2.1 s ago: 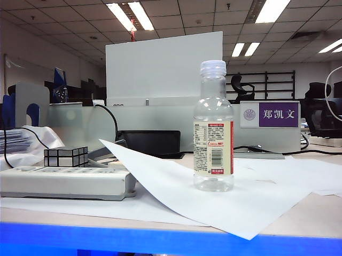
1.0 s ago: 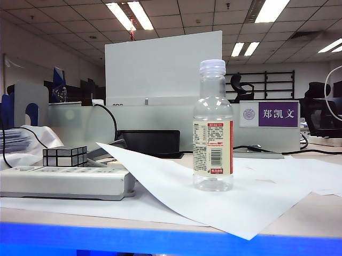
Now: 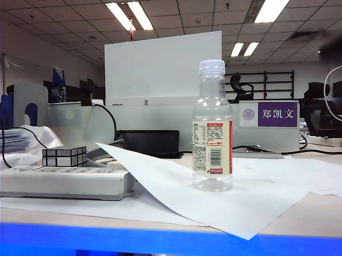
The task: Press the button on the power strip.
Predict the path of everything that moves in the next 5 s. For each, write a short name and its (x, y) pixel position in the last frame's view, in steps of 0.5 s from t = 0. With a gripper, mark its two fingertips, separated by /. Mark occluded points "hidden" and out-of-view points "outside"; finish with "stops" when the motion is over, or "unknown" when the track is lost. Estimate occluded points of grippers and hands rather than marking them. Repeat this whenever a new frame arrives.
robot's left gripper: outside (26, 137)/(26, 137) (20, 150)/(20, 150) (22, 146)/(22, 146) (16, 162)/(16, 162) (27, 158)/(27, 158) (28, 172)/(28, 172) (32, 173)/(32, 173) (36, 121)/(36, 121) outside outside
robot's right gripper: (320, 55)/(320, 55) (243, 51)/(243, 51) (197, 51)/(197, 51) (195, 47)/(195, 47) (195, 47)/(195, 47) (195, 47)/(195, 47) (195, 47)/(195, 47) (195, 44)/(195, 44) (194, 40)/(194, 40) outside outside

